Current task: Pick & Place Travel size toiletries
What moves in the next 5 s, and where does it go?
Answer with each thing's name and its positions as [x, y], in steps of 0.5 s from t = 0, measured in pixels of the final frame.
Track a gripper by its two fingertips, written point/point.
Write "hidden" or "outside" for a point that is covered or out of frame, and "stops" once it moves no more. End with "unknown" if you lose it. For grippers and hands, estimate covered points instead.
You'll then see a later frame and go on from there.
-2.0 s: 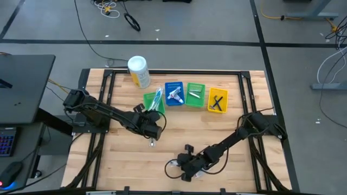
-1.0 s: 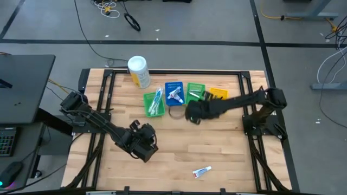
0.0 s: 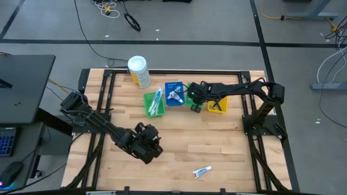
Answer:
small white toothpaste tube: [202, 172] [202, 172] [202, 172] [202, 172] [202, 172] [202, 172] [201, 169] [191, 147] [178, 100] [174, 93] [174, 95]
robot's right gripper: [195, 99]/[196, 97] [194, 100]/[195, 95] [190, 111]/[191, 106] [205, 145]/[203, 138] [208, 172]/[204, 165] [206, 174]/[202, 167] [204, 170]/[203, 167] [190, 148]/[189, 145] [179, 98]/[180, 95] [173, 96]/[174, 93] [175, 97]/[177, 92]

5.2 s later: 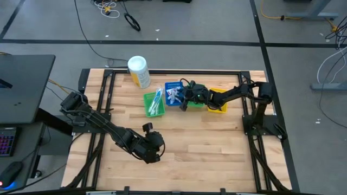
robot's left gripper: [162, 138]/[164, 143] [161, 139]/[162, 144] [152, 135]/[155, 137] [151, 132]/[156, 136] [151, 134]/[156, 136] [150, 134]/[155, 137] [155, 130]/[157, 130] [179, 109]/[181, 111] [190, 90]/[192, 91] [194, 92]/[196, 95] [186, 89]/[189, 94]
robot's right gripper: [175, 96]/[177, 91] [174, 109]/[175, 102] [180, 124]/[180, 118] [179, 124]/[178, 117] [179, 124]/[178, 117] [178, 124]/[178, 117] [181, 123]/[181, 116] [206, 120]/[207, 114] [203, 121]/[205, 115] stops

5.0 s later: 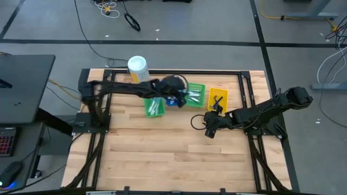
robot's left gripper: [186, 89]/[189, 94] [153, 97]/[155, 103] [139, 104]/[140, 109] [136, 104]/[137, 110] stops
robot's right gripper: [203, 123]/[205, 117] [197, 130]/[198, 124] [216, 128]/[213, 120] [222, 129]/[220, 121] [221, 128]/[218, 121] stops

